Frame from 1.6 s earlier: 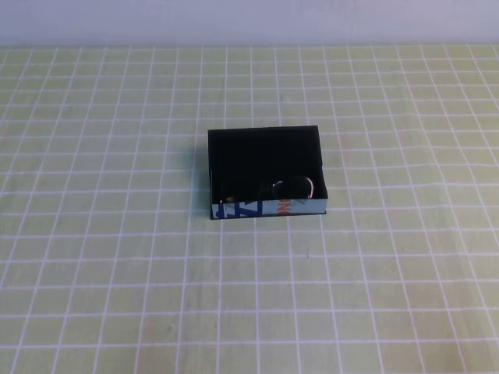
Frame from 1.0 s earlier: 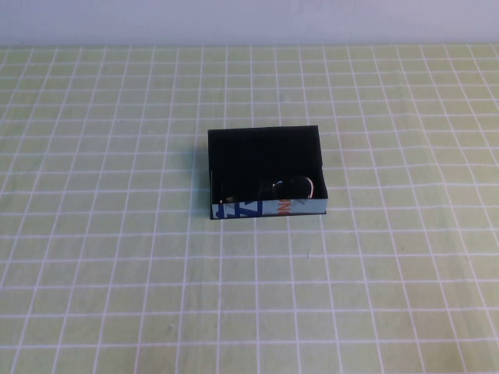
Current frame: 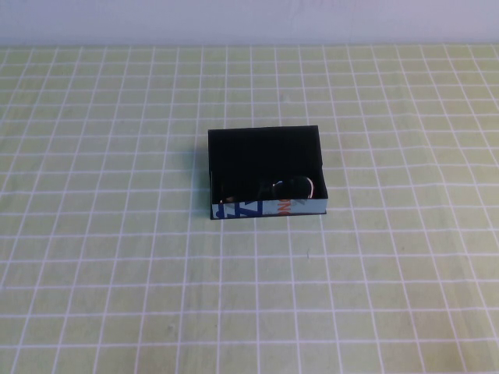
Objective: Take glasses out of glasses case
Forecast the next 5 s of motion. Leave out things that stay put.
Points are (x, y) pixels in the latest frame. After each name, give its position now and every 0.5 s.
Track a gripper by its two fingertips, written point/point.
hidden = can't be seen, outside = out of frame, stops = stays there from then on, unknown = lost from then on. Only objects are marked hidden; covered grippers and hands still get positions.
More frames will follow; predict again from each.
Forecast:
robot's right gripper: outside outside outside outside outside outside (490, 285)/(490, 285) (320, 244)/(320, 244) (262, 182)/(261, 173) (259, 188)/(258, 176) (262, 186)/(261, 172)

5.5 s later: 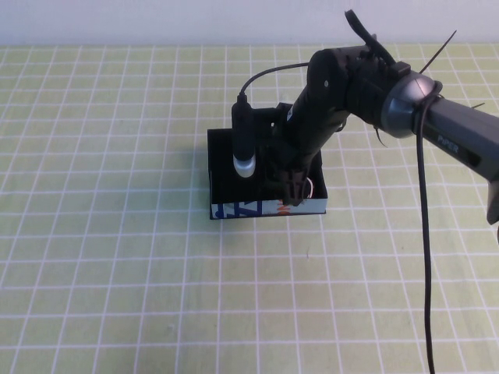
robot's right gripper: (265, 188)/(264, 172) (265, 187)/(265, 172) (269, 189)/(268, 173) (270, 184)/(269, 168) (269, 183)/(268, 167) (270, 191)/(268, 176) (270, 192)/(268, 177) (270, 189)/(269, 181) (270, 187)/(269, 181) (269, 186)/(269, 180) (270, 186)/(270, 184)

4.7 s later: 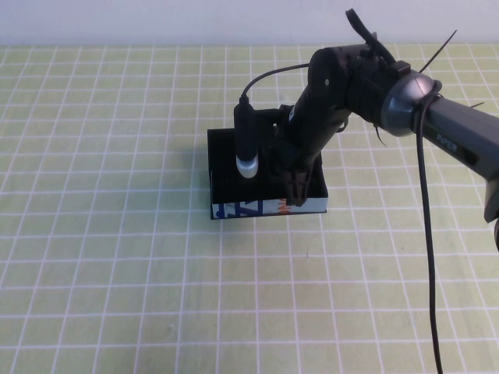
black glasses: (269, 189) (276, 182) (282, 175) (368, 173) (426, 192) (414, 223) (402, 228) stops
robot's right gripper: (270, 187)/(269, 184) (275, 184)/(275, 183) (281, 174)/(281, 173) (368, 136)/(368, 135) (430, 195)/(430, 194) (405, 219)/(406, 219) (400, 224)/(401, 224) (398, 222)/(417, 211) (437, 199)/(438, 198) (492, 268)/(492, 267) outside

